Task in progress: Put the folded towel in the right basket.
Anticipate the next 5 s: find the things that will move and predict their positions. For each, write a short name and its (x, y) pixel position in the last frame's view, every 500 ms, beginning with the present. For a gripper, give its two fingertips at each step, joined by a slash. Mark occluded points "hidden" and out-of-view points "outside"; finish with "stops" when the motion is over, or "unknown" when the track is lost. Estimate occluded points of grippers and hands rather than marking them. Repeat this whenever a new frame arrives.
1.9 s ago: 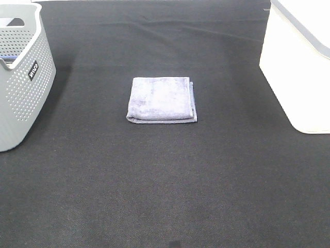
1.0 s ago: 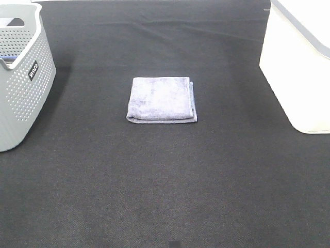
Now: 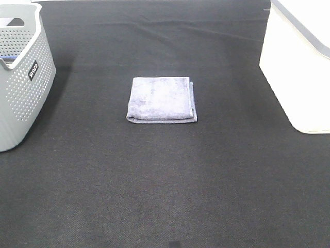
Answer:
folded lavender towel: (162, 100) (162, 100) (162, 100) (162, 100) (162, 100) (162, 100) (162, 100) (162, 100) (165, 96) (183, 67) (209, 9)
black robot gripper: outside (216, 12)/(249, 11) (193, 64)/(221, 67) (179, 87)/(205, 91) (176, 97)/(199, 103) (175, 99)/(197, 106) (178, 94)/(201, 100) (178, 99)/(194, 103) (181, 99)/(184, 98) (187, 56)/(190, 56) outside

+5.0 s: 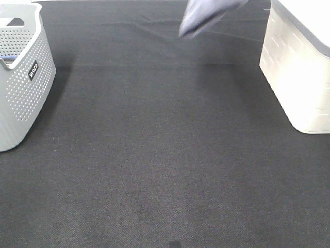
folded lavender towel: (209, 9) hidden (326, 15) hidden hidden hidden hidden hidden hidden hidden hidden

